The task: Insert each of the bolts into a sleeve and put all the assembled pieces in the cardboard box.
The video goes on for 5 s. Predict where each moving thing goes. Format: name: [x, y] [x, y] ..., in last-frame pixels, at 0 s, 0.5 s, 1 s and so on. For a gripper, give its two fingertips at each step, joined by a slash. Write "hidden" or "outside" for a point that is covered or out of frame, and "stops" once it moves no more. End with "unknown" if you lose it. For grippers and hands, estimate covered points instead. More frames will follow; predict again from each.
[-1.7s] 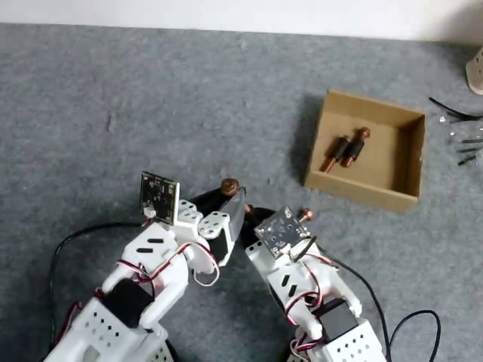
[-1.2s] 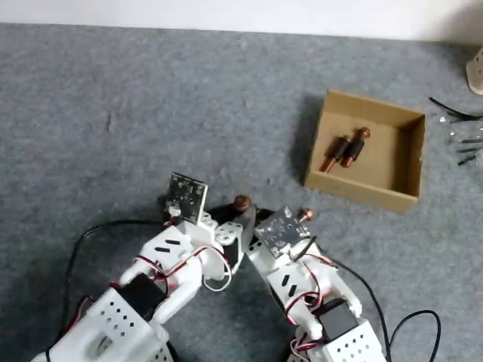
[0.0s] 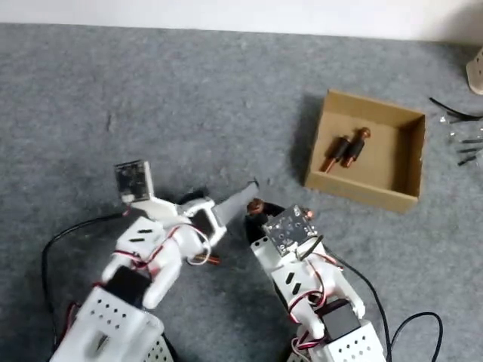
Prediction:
copper bolt: [257, 215] [259, 213] [270, 208] [294, 203] [320, 199] hidden hidden hidden hidden hidden hidden
black sleeve: [257, 216] [259, 214] [270, 209] [293, 205] [319, 200] hidden hidden hidden hidden hidden hidden
copper bolt with black sleeve: [337, 154] [337, 154] [337, 154] [337, 154] [337, 154] [334, 153] [330, 151] [326, 150] [321, 149] stops
left gripper: [205, 192]/[256, 183] [202, 183]/[250, 181] [202, 180]/[250, 183] [193, 178]/[225, 180] [183, 175]/[192, 176] [181, 174]/[186, 175] [181, 174]/[186, 175] [181, 174]/[186, 175] [181, 174]/[186, 175] [181, 174]/[186, 175] [179, 193]/[183, 194]
right gripper: [248, 216]/[265, 204] [251, 215]/[267, 203] [262, 210]/[279, 199] [285, 206]/[301, 197] [310, 201]/[326, 196] [326, 189]/[344, 186] [339, 174]/[360, 174] [351, 159]/[376, 162] [360, 132]/[385, 136] [320, 169]/[350, 169] [331, 204]/[358, 204]

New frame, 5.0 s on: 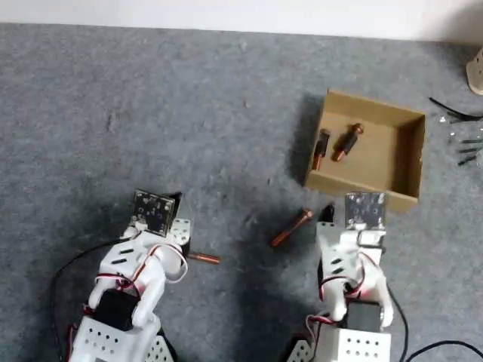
left gripper: [179, 193]/[183, 194] [173, 203]/[178, 204] [167, 213]/[172, 214] [164, 219]/[169, 220] [164, 219]/[169, 220] [148, 216]/[153, 217] [109, 208]/[114, 209] [102, 198]/[107, 199] [102, 201]/[108, 202] [95, 192]/[102, 193] [114, 200]/[125, 200]
right gripper: [331, 204]/[358, 204] [330, 224]/[357, 225] [330, 244]/[355, 246] [330, 256]/[354, 258] [330, 256]/[354, 258] [335, 253]/[359, 257] [350, 247]/[372, 253] [350, 249]/[373, 255] [340, 246]/[364, 248] [349, 229]/[373, 233] [328, 219]/[352, 217]

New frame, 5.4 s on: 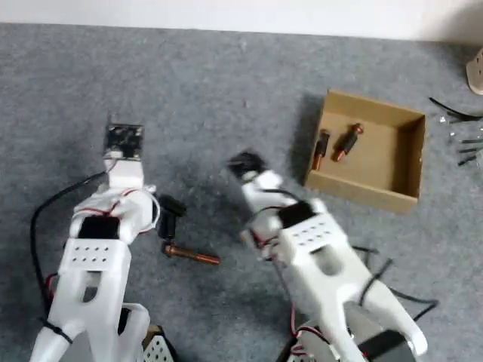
black sleeve: [168, 225] [168, 225] [166, 227] [165, 228] [164, 228] [163, 229] [159, 229] stops
left gripper: [123, 211]/[139, 211] [111, 215]/[128, 213] [108, 215]/[125, 212] [103, 215]/[120, 211] [98, 215]/[115, 210] [92, 215]/[109, 210] [85, 215]/[101, 209] [78, 216]/[95, 209] stops
right gripper: [250, 232]/[272, 219] [191, 218]/[211, 203] [164, 216]/[183, 199] [164, 215]/[183, 198] [164, 214]/[184, 197] [163, 213]/[182, 196] [158, 213]/[176, 195] [154, 212]/[172, 195] [157, 208]/[171, 195] [161, 201]/[173, 194] [172, 188]/[185, 182]

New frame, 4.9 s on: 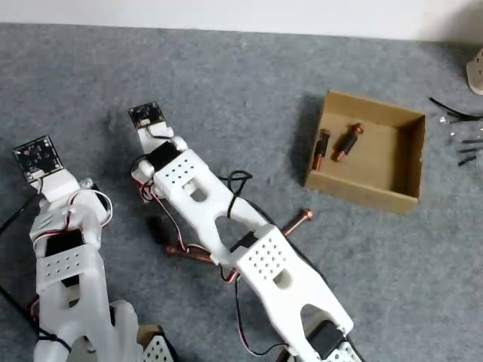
left gripper: [78, 216]/[95, 209] [80, 215]/[97, 209] [82, 215]/[99, 209] [83, 215]/[99, 209] [84, 215]/[100, 209] [84, 215]/[101, 209] [100, 215]/[117, 211] stops
right gripper: [168, 192]/[180, 186] [188, 175]/[202, 170] [209, 158]/[223, 154] [243, 174]/[257, 171] [280, 198]/[295, 196] [318, 221]/[333, 221] [340, 233]/[355, 236] [342, 254]/[357, 256] [343, 267]/[358, 268] [344, 261]/[359, 263] [344, 255]/[360, 258]

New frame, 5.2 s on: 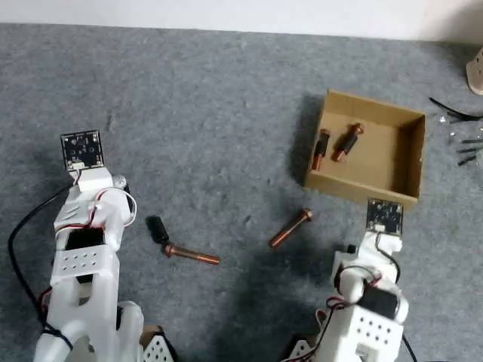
left gripper: [103, 215]/[120, 212] [112, 213]/[129, 211] [173, 203]/[187, 211] [226, 203]/[237, 217] [253, 212]/[263, 227] [264, 213]/[273, 230] [280, 213]/[290, 230] [291, 213]/[299, 227] [289, 209]/[296, 221] [280, 203]/[288, 213] [272, 196]/[280, 206]

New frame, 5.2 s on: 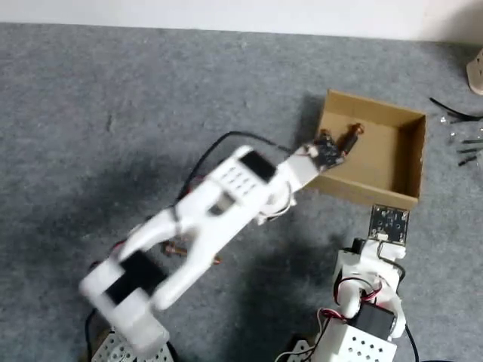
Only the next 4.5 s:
copper bolt: hidden hidden [206, 183] [211, 170] [220, 163] [216, 159] [222, 169] [228, 178] [230, 183] [236, 191]
black sleeve: [358, 245] [360, 237] [362, 229] [349, 222] [257, 198] [230, 211] [236, 208] [243, 205] stops
left gripper: [269, 193]/[276, 204] [239, 185]/[250, 194] [210, 177]/[223, 184] [205, 164]/[221, 170] [212, 161]/[231, 162] [201, 154]/[222, 153] [207, 163]/[228, 162] [213, 173]/[234, 171] [215, 178]/[235, 176] [224, 185]/[242, 184]
right gripper: [349, 249]/[366, 251] [351, 240]/[368, 242] [352, 231]/[369, 233] [340, 223]/[357, 225] [249, 202]/[265, 196] [223, 216]/[237, 207] [229, 213]/[243, 202] [235, 210]/[250, 198] stops

